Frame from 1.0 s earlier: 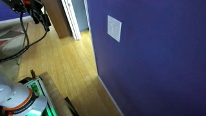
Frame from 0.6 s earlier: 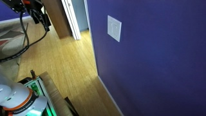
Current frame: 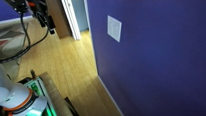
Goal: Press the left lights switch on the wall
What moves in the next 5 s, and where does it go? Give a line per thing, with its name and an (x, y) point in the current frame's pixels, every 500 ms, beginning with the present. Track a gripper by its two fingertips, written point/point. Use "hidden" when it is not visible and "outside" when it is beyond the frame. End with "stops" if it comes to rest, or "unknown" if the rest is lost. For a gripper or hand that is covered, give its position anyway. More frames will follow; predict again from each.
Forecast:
gripper: (53, 34)/(45, 27) (75, 33)/(68, 29) (84, 34)/(78, 28) (84, 34)/(78, 28) (89, 32)/(82, 26) (89, 31)/(82, 26) (96, 33)/(89, 29) (101, 32)/(95, 29) (103, 30)/(101, 29) (104, 29)/(104, 29) (106, 28)/(106, 28)

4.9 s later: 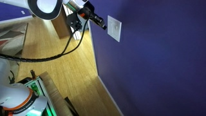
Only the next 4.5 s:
gripper: (106, 29)/(106, 28) (108, 27)/(107, 27) (109, 27)/(109, 27) (109, 26)/(109, 26) (110, 25)/(110, 25) (110, 25)/(110, 25) (110, 25)/(110, 25) (107, 27)/(104, 26) (100, 31)/(93, 26) (93, 30)/(86, 23)

